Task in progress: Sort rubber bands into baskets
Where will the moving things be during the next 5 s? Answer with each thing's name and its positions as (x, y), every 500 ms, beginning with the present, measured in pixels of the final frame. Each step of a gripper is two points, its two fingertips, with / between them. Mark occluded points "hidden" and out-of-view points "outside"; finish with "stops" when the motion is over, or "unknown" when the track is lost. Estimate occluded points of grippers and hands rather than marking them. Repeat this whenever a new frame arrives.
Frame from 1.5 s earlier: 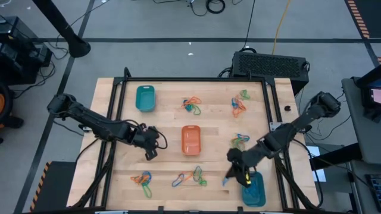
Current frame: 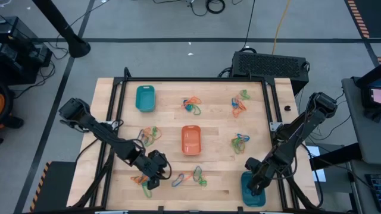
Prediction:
blue rubber band: (178, 180) (178, 180) (178, 180) (178, 180) (178, 180) (178, 180) (178, 180) (178, 180) hidden hidden (193, 173)
robot's left gripper: (164, 172)/(164, 178) (167, 174)/(167, 180) (162, 174)/(162, 180) (140, 146)/(143, 151) (140, 140)/(143, 144) (164, 164)/(165, 169) (177, 180)/(176, 186) (176, 178)/(176, 184) (171, 179)/(171, 179) (173, 173)/(173, 173) (191, 173)/(191, 173)
robot's right gripper: (255, 187)/(258, 183) (258, 188)/(261, 185) (239, 182)/(241, 177) (216, 169)/(218, 164) (211, 168)/(212, 162) (211, 168)/(212, 163) (211, 168)/(212, 162) (211, 168)/(212, 162) (211, 168)/(212, 163) (208, 169)/(209, 163) (197, 175)/(197, 169)

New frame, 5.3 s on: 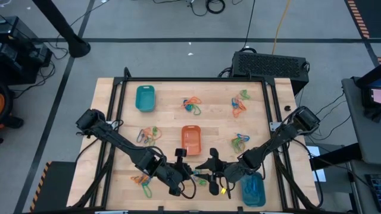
blue rubber band: (195, 173) (195, 173) (209, 180) hidden hidden hidden (254, 185) stops
robot's left gripper: (193, 172)/(193, 172) (191, 170)/(191, 172) (180, 162)/(179, 169) (163, 152)/(164, 159) (159, 145)/(158, 152) (158, 144)/(156, 152) (158, 144)/(157, 152) (158, 144)/(157, 152) (160, 140)/(160, 147) (163, 137)/(162, 144) (163, 138)/(163, 145)
robot's right gripper: (195, 175)/(195, 169) (196, 175)/(196, 175) (211, 182)/(211, 182) (238, 202)/(238, 202) (255, 188)/(255, 188) (251, 185)/(253, 183) (245, 177)/(248, 174) (214, 153)/(217, 150) (188, 121)/(190, 119) (179, 109)/(181, 107) (185, 107)/(187, 105)

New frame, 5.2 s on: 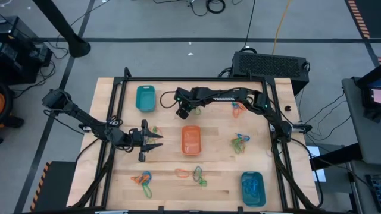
robot's right gripper: (186, 105)/(188, 103) (184, 102)/(186, 100) (186, 100)/(188, 98) (186, 104)/(188, 102) (185, 105)/(185, 105) (185, 102)/(185, 102) (191, 103)/(191, 103) (191, 109)/(192, 108) (189, 108)/(192, 105) (185, 106)/(188, 103) (182, 112)/(185, 108)

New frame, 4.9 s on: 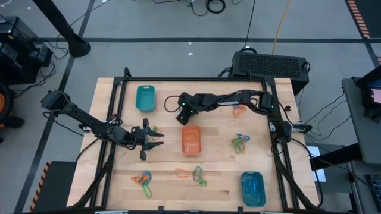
robot's left gripper: (164, 136)/(164, 143) (164, 136)/(164, 143) (164, 136)/(164, 143) (164, 136)/(164, 143) (164, 137)/(164, 144) (165, 138)/(164, 145) (176, 153)/(175, 160) (178, 167)/(176, 175) (177, 166)/(176, 174) (171, 169)/(169, 176) (165, 156)/(164, 163)
robot's right gripper: (183, 112)/(185, 109) (183, 106)/(186, 103) (178, 109)/(181, 106) (180, 111)/(180, 111) (180, 102)/(180, 102) (203, 115)/(203, 115) (226, 162)/(226, 162) (242, 189)/(242, 189) (249, 192)/(249, 192) (251, 189)/(253, 186) (250, 183)/(255, 177)

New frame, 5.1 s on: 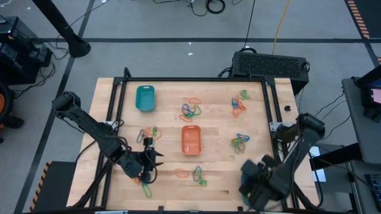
blue rubber band: (243, 137) hidden hidden hidden hidden hidden hidden hidden hidden (243, 186) hidden
robot's left gripper: (164, 156)/(163, 163) (165, 157)/(164, 164) (166, 157)/(165, 164) (162, 146)/(162, 153) (160, 144)/(160, 151) (160, 144)/(160, 151) (161, 144)/(161, 151) (161, 144)/(161, 151) (154, 141)/(155, 147) (147, 145)/(149, 150) (140, 139)/(143, 144)
robot's right gripper: (249, 174)/(254, 168) (248, 143)/(252, 138) (247, 140)/(251, 135) (244, 138)/(247, 134) (247, 139)/(250, 135) (244, 140)/(246, 136) (246, 136)/(246, 136) (242, 146)/(242, 146) (241, 181)/(241, 181) (249, 190)/(249, 190) (253, 189)/(256, 186)

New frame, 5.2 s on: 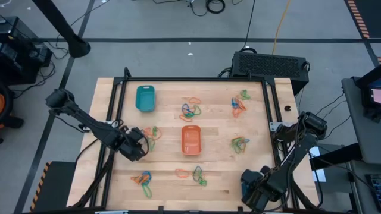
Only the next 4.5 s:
blue rubber band: hidden hidden hidden hidden (164, 154) (176, 163) (180, 167) (187, 172) (205, 179) (224, 185)
robot's left gripper: (139, 140)/(142, 145) (137, 138)/(141, 143) (140, 141)/(140, 142) (144, 152)/(144, 152) (165, 160)/(165, 160) (173, 169)/(173, 169) (177, 172)/(177, 172) (178, 173)/(178, 173) (178, 168)/(177, 170) (173, 150)/(172, 156)
robot's right gripper: (252, 191)/(256, 186) (252, 194)/(255, 187) (251, 192)/(254, 186) (231, 182)/(233, 175) (211, 177)/(213, 169) (188, 175)/(190, 166) (180, 174)/(180, 166) (180, 171)/(180, 166) (183, 169)/(183, 169) (217, 181)/(217, 181)

